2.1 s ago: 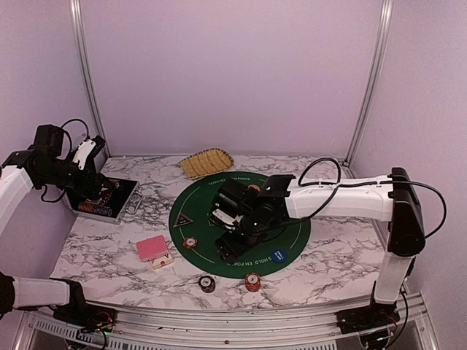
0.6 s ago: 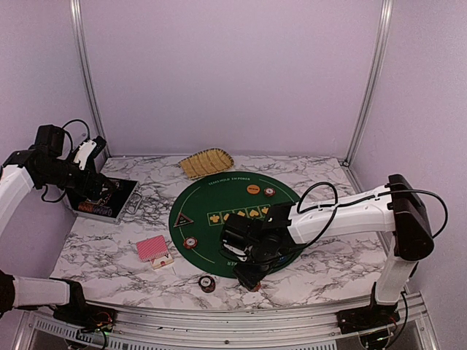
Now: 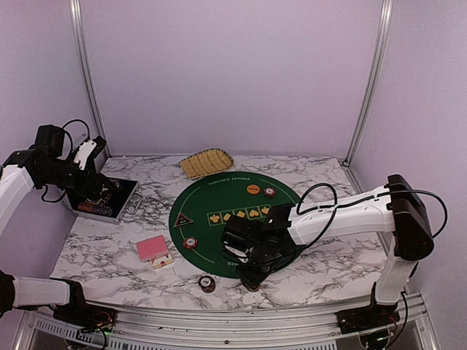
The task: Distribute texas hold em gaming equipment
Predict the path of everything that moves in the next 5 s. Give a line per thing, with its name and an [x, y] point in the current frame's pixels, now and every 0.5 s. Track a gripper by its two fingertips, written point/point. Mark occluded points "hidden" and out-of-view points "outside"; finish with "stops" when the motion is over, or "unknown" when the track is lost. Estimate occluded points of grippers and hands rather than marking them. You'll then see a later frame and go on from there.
robot's right gripper: [245, 285]/[256, 274] [247, 282]/[256, 273] [266, 238]/[277, 232] [290, 238]/[300, 234] [288, 243]/[298, 240] [286, 244]/[301, 239] [278, 232]/[295, 225] [209, 267]/[230, 247] [194, 291]/[213, 268] [197, 295]/[212, 274] [199, 291]/[213, 273]

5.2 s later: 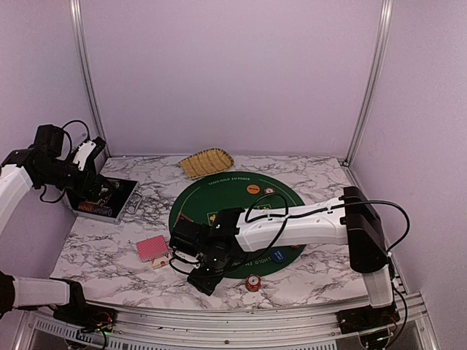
robot's right gripper: [200, 290]/[212, 274] [200, 289]/[211, 275] [200, 289]/[211, 274] [201, 288]/[211, 276] [202, 286]/[210, 276] [205, 272]/[213, 262] [240, 211]/[250, 206] [251, 202]/[261, 198] stops

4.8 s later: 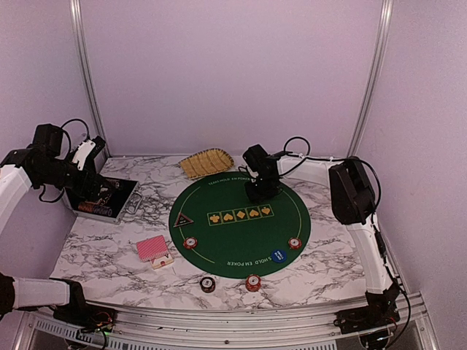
robot's right gripper: [252, 199]/[262, 197] [251, 200]/[264, 197] [231, 193]/[250, 187] [195, 267]/[217, 244] [196, 296]/[214, 271] [198, 293]/[214, 272] [200, 290]/[214, 272] [200, 289]/[212, 274] stops

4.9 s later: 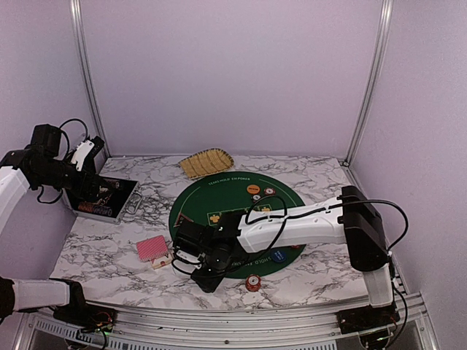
robot's right gripper: [202, 286]/[210, 276] [197, 276]/[205, 266] [196, 256]/[205, 248] [197, 258]/[205, 250] [195, 257]/[207, 246] [197, 268]/[216, 248] [197, 291]/[218, 268] [198, 295]/[217, 273] [200, 295]/[215, 277] [201, 292]/[212, 279] [203, 290]/[210, 280]

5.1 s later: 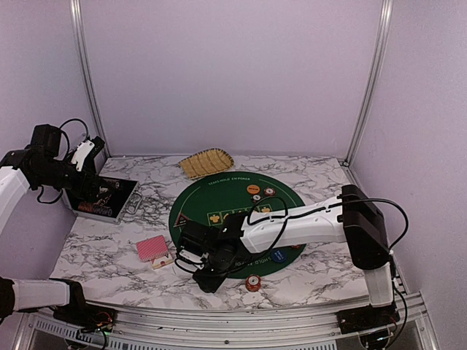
robot's left gripper: [96, 177]/[113, 190] [96, 177]/[113, 191] [96, 181]/[113, 195] [97, 183]/[113, 197] [106, 195]/[120, 212] [125, 225]/[135, 246] [133, 233]/[142, 257] [138, 235]/[145, 260] [141, 238]/[146, 263] stops
robot's right gripper: [202, 289]/[210, 280] [204, 279]/[212, 270] [244, 263]/[253, 256] [254, 263]/[263, 257] [251, 264]/[265, 255] [239, 252]/[259, 240] [230, 240]/[257, 227] [227, 235]/[255, 224] [227, 232]/[254, 221] stops

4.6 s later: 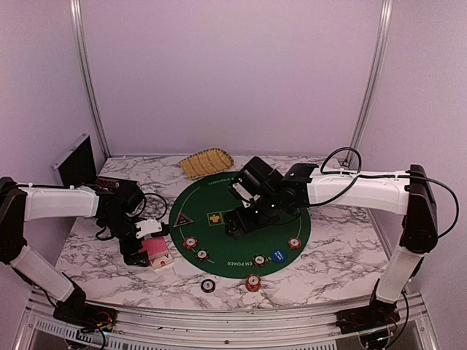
red-backed card deck: [152, 248] [152, 248] [152, 248] [153, 247] [153, 246] [154, 242] [157, 235] [163, 225] [165, 221] stops
robot's left gripper: [143, 241]/[148, 265] [143, 241]/[148, 265] [143, 242]/[148, 266] [143, 245]/[147, 262] [143, 245]/[146, 261] [142, 242]/[145, 259] [147, 231]/[151, 249] [154, 224]/[158, 241] stops
robot's right gripper: [227, 232]/[254, 221] [226, 231]/[253, 221] [226, 232]/[253, 222] [226, 234]/[253, 224] [223, 236]/[249, 227] [218, 239]/[243, 233] [197, 226]/[217, 229] [185, 220]/[198, 230] [180, 222]/[191, 233] [176, 217]/[185, 229] [169, 217]/[176, 230]

